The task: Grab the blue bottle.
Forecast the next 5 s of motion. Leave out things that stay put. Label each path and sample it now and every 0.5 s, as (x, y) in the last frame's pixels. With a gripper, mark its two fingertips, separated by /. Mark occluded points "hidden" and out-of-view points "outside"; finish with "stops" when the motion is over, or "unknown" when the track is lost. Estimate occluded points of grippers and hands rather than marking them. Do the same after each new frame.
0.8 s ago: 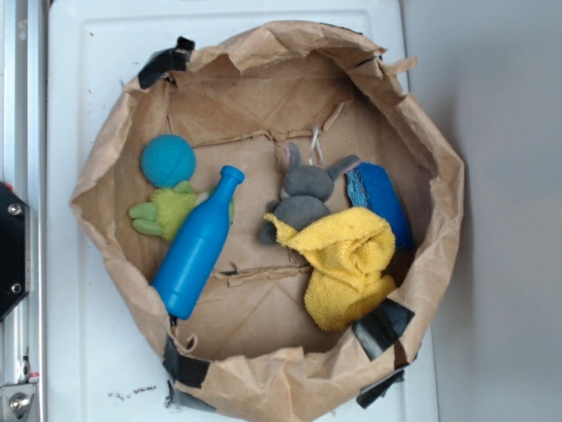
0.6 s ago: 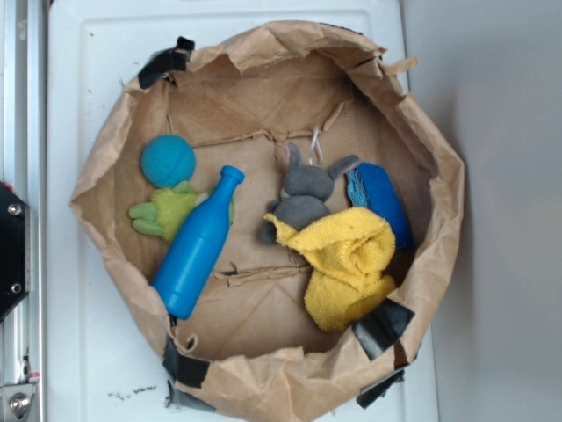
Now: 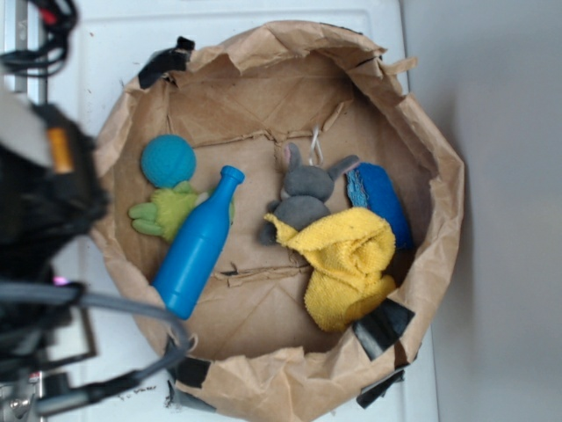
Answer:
blue plastic bottle: (197, 245) (197, 245) (197, 245) (197, 245) (197, 245) (199, 246) (204, 247) (210, 251) (210, 254) (209, 252) (213, 224)
gray plush bunny: (304, 199) (304, 199) (304, 199) (304, 199) (304, 199) (304, 199) (304, 199) (305, 202) (304, 210) stops
robot's right gripper: (55, 194)/(72, 333) (132, 184)/(176, 298) (161, 200)/(202, 300) (162, 200)/(202, 300) (184, 210)/(231, 300) (186, 221)/(232, 301) (195, 231)/(234, 306) (199, 248)/(231, 317) (198, 257)/(223, 314) (199, 256)/(224, 318) (216, 220)/(234, 296)

